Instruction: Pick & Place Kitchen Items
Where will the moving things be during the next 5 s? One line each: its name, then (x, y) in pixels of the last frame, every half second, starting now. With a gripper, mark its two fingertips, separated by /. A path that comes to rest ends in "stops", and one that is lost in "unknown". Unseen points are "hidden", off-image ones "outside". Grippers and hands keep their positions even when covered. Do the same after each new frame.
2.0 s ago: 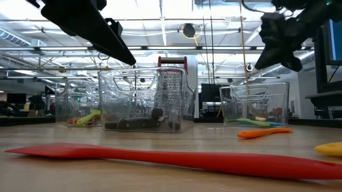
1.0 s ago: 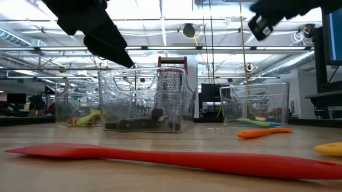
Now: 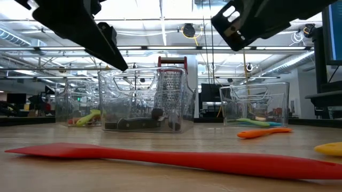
red silicone spatula: (178, 159) (178, 159) (178, 159) (195, 152) (184, 159) (171, 158) stops
robot's left gripper: (128, 69)/(115, 60) (119, 67)/(97, 58) (117, 66)/(93, 57) (116, 66)/(91, 57) (106, 62)/(72, 49) (96, 59)/(52, 41) (96, 58)/(55, 40) (95, 58)/(53, 39) (90, 56)/(41, 39) (52, 57)/outside (37, 47)/outside
robot's right gripper: (250, 50)/(239, 56) (269, 114)/(228, 122) (247, 106)/(220, 121) outside outside outside (239, 176)/(239, 176) (183, 95)/(182, 97) (124, 73)/(128, 88) (60, 124)/(78, 125) (78, 175)/(95, 163)

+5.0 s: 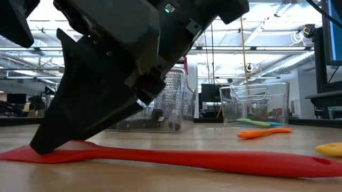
red silicone spatula: (169, 157) (170, 157) (154, 153) (151, 148) (264, 71) (286, 25) (271, 7) (264, 25) (265, 42) (265, 59) (266, 75)
robot's left gripper: (37, 47)/outside (39, 46)/outside (38, 46)/outside (39, 47)/outside (36, 41)/outside (64, 39)/(11, 28) (86, 56)/(54, 56) (76, 47)/(37, 33) (64, 39)/(19, 21) (59, 44)/(13, 29) (55, 44)/(3, 28)
robot's right gripper: (78, 175)/(95, 163) outside/(120, 187) outside outside (206, 95)/(205, 96) (220, 24)/(219, 24) (228, 17)/(228, 17) (224, 40)/(224, 40) (232, 52)/(232, 52) (243, 65)/(243, 65) (254, 85)/(255, 85)

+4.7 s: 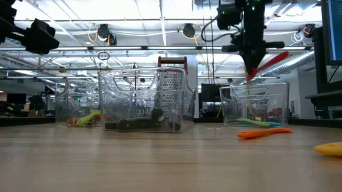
red silicone spatula: (266, 66) (266, 82) (265, 98) (263, 114) (262, 120) stops
robot's left gripper: (59, 44)/(10, 29) (55, 44)/(3, 28) (55, 44)/(3, 28) (55, 44)/(3, 27) (55, 45)/(3, 27) (55, 46)/(4, 29) (57, 27)/outside (59, 25)/outside (60, 31)/(7, 7) (60, 31)/(8, 4) (59, 33)/(8, 3)
robot's right gripper: (254, 77)/(255, 76) (247, 89)/(247, 89) (251, 101)/(251, 101) (247, 106)/(250, 106) (243, 91)/(244, 91) (237, 62)/(237, 62) (241, 42)/(241, 42) (237, 40)/(237, 40) (251, 32)/(251, 32) (298, 90)/(298, 90) (300, 117)/(287, 113)

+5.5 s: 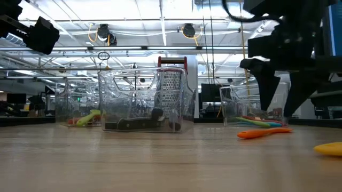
orange silicone spatula: (265, 132) (265, 132) (265, 132) (265, 132) (265, 132) (265, 132) (265, 132) (265, 132) (266, 132) (267, 133) (249, 134)
robot's right gripper: (284, 123)/(265, 116) (283, 124)/(266, 119) (286, 128)/(268, 123) (290, 142)/(272, 135) (280, 130)/(262, 122) (302, 132)/(278, 125) (301, 131)/(276, 123) (291, 142)/(267, 135) (321, 161)/(299, 157) (315, 162)/(309, 161) (285, 145)/(283, 145)

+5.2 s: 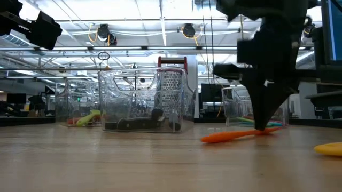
orange silicone spatula: (242, 134) (237, 135) (237, 135) (237, 135) (231, 132) (221, 127) (234, 82) (237, 27) (219, 3) (209, 0) hidden
robot's left gripper: (61, 31)/(10, 7) (60, 31)/(8, 4) (60, 31)/(8, 4) (60, 31)/(8, 4) (60, 32)/(8, 6) (60, 32)/(8, 6) (60, 31)/(8, 5) (62, 22)/outside outside outside outside
robot's right gripper: (261, 139)/(261, 139) (253, 135)/(253, 135) (276, 124)/(261, 120) (286, 144)/(258, 134) (300, 165)/(273, 158) (278, 163)/(276, 162) (285, 120)/(283, 120) (254, 47)/(253, 46) (236, 21)/(235, 20) (225, 15)/(224, 14) (222, 11)/(222, 10)

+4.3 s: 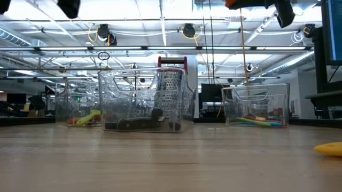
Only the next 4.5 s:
orange silicone spatula: (209, 0) hidden hidden hidden hidden hidden (189, 4) (193, 7) (194, 3) (191, 0)
robot's left gripper: outside outside (182, 11)/outside (198, 15)/outside (199, 12)/outside outside (198, 14)/(198, 12) (198, 18)/(199, 17) (206, 9)/(206, 7) outside
robot's right gripper: (229, 13)/(228, 11) (221, 19)/(220, 18) outside outside (207, 4)/(207, 2) (207, 7)/(206, 4) (213, 7)/outside (229, 11)/outside (227, 4)/outside outside

